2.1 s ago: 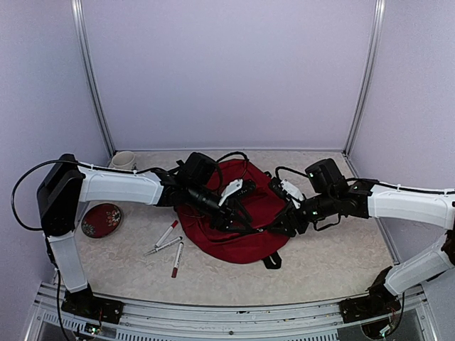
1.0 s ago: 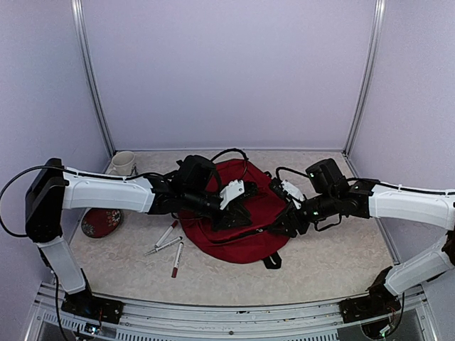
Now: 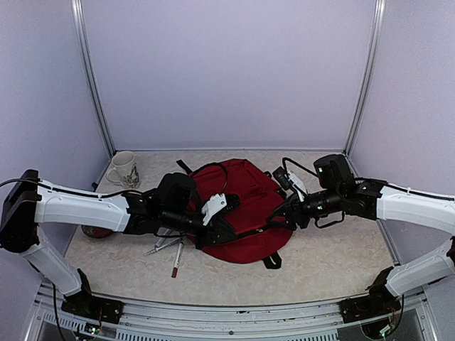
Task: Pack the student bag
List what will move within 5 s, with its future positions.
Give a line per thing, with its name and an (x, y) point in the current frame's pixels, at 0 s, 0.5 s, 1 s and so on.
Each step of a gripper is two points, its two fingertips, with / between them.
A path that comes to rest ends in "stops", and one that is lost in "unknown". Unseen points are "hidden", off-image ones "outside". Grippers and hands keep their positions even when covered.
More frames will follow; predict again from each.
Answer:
robot's left gripper: (234, 232)/(236, 238) (235, 233)/(240, 237) (239, 235)/(245, 238) (250, 238)/(255, 241) (255, 245)/(256, 246) (248, 247)/(252, 251) (251, 256)/(251, 257) (252, 253)/(252, 253) (248, 253)/(253, 260) (242, 249)/(250, 262) (253, 250)/(256, 255)
robot's right gripper: (267, 220)/(273, 213) (267, 222)/(274, 218) (266, 224)/(273, 220) (266, 225)/(273, 221) (266, 224)/(273, 220) (267, 224)/(275, 220) (268, 224)/(276, 220) (268, 226)/(275, 222) (269, 243)/(275, 243) stops

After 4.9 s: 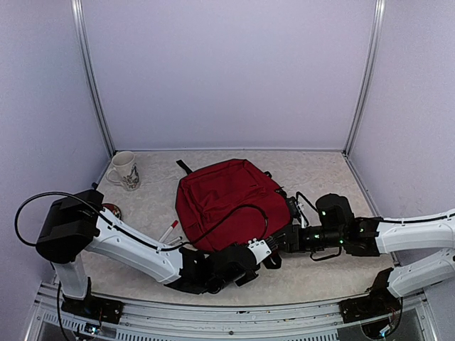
robot's left gripper: (252, 248)/(257, 257) (252, 246)/(256, 251) (252, 246)/(256, 252) (252, 252)/(254, 255) (251, 251)/(251, 251) (245, 248)/(245, 248) (246, 249)/(246, 249) (228, 251)/(228, 251) (227, 249)/(227, 249) (229, 249)/(229, 249) (226, 239)/(226, 240)
robot's right gripper: (267, 242)/(274, 243) (267, 241)/(274, 241) (267, 241)/(274, 241) (267, 241)/(274, 241) (267, 242)/(274, 241) (261, 229)/(273, 230) (262, 226)/(262, 226) (285, 208)/(285, 208) (285, 210)/(292, 210) (247, 240)/(253, 232) (231, 256)/(236, 241)

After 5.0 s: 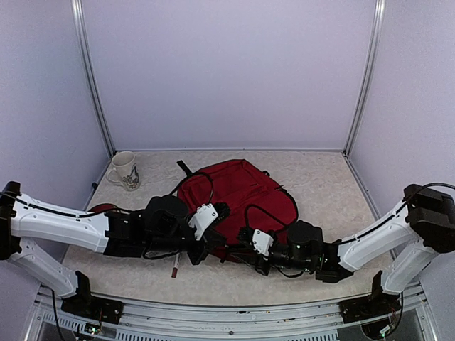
robot's left gripper: (224, 238)/(224, 239) (175, 219)/(199, 221) (180, 233)/(205, 231) (188, 230)/(211, 226) (202, 232)/(213, 229) (204, 232)/(204, 232) (195, 223)/(196, 223) (172, 202)/(189, 207) (219, 229)/(223, 245) (225, 219)/(233, 245) (218, 238)/(219, 239)
robot's right gripper: (231, 255)/(236, 240) (223, 239)/(237, 232) (222, 262)/(241, 257) (217, 254)/(233, 252) (227, 255)/(227, 255) (244, 251)/(244, 251) (276, 239)/(276, 239) (263, 222)/(263, 222) (258, 228)/(258, 228) (256, 237)/(256, 237) (243, 249)/(243, 249)

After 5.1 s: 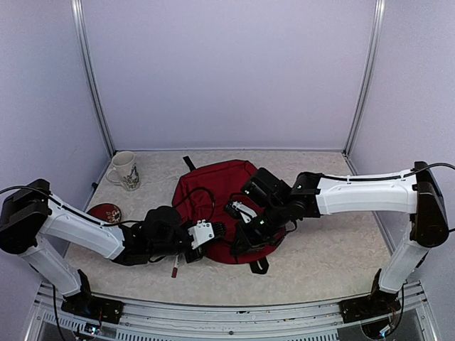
robot's left gripper: (219, 238)/(220, 239) (217, 242)/(218, 244) (210, 235)/(217, 259) (221, 235)/(226, 258) (231, 240)/(233, 252) (229, 233)/(232, 247) (232, 239)/(233, 243) (228, 243)/(228, 243) (212, 259)/(212, 259) stops
robot's right gripper: (231, 253)/(231, 253) (220, 245)/(220, 245) (238, 239)/(238, 239) (239, 239)/(239, 239) (240, 238)/(240, 238) (240, 237)/(240, 237) (241, 237)/(241, 237) (256, 229)/(256, 229) (285, 210)/(285, 210) (255, 255)/(260, 253) (241, 256)/(250, 251)

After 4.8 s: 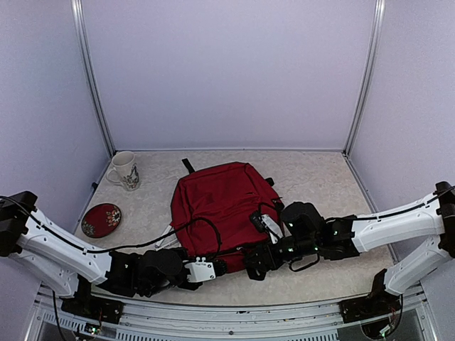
robot's left gripper: (210, 257)/(210, 257) (210, 257)/(210, 257) (209, 256)/(209, 256) (212, 256)/(212, 256) (208, 255)/(208, 255) (211, 259)/(211, 259) (208, 262)/(208, 262) (202, 249)/(206, 262) (261, 209)/(273, 241) (267, 226)/(267, 227) (249, 248)/(249, 249)
robot's right gripper: (243, 261)/(251, 256) (240, 256)/(244, 254) (244, 256)/(244, 256) (224, 258)/(224, 258) (232, 238)/(232, 238) (247, 230)/(247, 230) (277, 209)/(277, 209) (287, 205)/(287, 205) (279, 206)/(279, 206) (284, 205)/(284, 205) (289, 206)/(289, 206)

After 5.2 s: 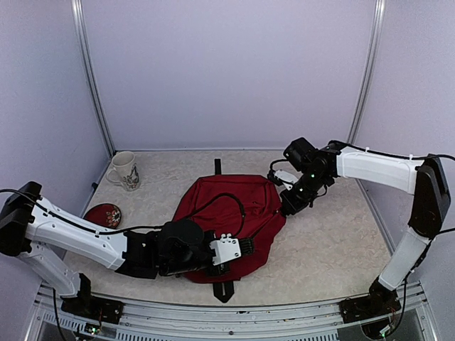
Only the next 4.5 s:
red backpack: (228, 227) (228, 228) (229, 232) (227, 232) (243, 218) (246, 214) (246, 213) (254, 210) (275, 207) (286, 223)
robot's left gripper: (243, 250)/(243, 251) (244, 258)/(245, 265) (232, 190)/(246, 226) (178, 198)/(196, 203) (216, 213)/(231, 222) (280, 238)/(290, 258) (194, 153)/(216, 155) (206, 189)/(209, 190) (249, 216)/(249, 216) (291, 253)/(294, 278)
robot's right gripper: (286, 211)/(286, 211) (287, 212)/(291, 210) (290, 206)/(306, 206) (275, 233)/(282, 236) (293, 190)/(293, 190) (285, 167)/(293, 167) (291, 189)/(312, 191) (307, 215)/(308, 215) (315, 159)/(315, 159) (278, 157)/(285, 157)

